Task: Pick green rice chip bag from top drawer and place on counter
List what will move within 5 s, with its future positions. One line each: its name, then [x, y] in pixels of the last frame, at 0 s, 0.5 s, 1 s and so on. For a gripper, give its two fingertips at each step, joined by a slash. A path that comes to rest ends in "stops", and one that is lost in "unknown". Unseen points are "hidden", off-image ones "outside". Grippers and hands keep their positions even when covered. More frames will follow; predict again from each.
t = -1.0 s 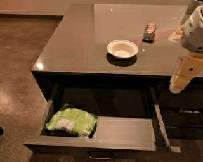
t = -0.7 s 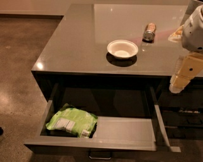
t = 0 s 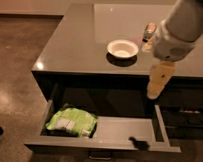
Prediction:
robot gripper: [152, 97]/[143, 49] [126, 116]/[116, 73] [119, 124]/[109, 82] [110, 123]/[102, 85] [93, 122]/[90, 88] [85, 123]/[84, 91] [77, 128]/[79, 97] [73, 132]/[75, 102] [69, 134]/[73, 106] [70, 133]/[72, 112] [70, 131]/[72, 118]

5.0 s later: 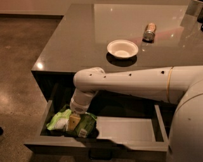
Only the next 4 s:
green rice chip bag: [72, 122] [72, 120] [72, 112] [71, 101] [70, 83] [69, 65] [67, 49] [60, 42] [56, 63]
robot gripper: [70, 131]/[72, 118] [70, 127]/[71, 118] [70, 116]/[71, 109] [69, 105]/[69, 97] [69, 87]/[68, 78] [69, 68]/[68, 59] [67, 51]/[66, 43] [62, 39]/[61, 28] [63, 42]/[60, 23]

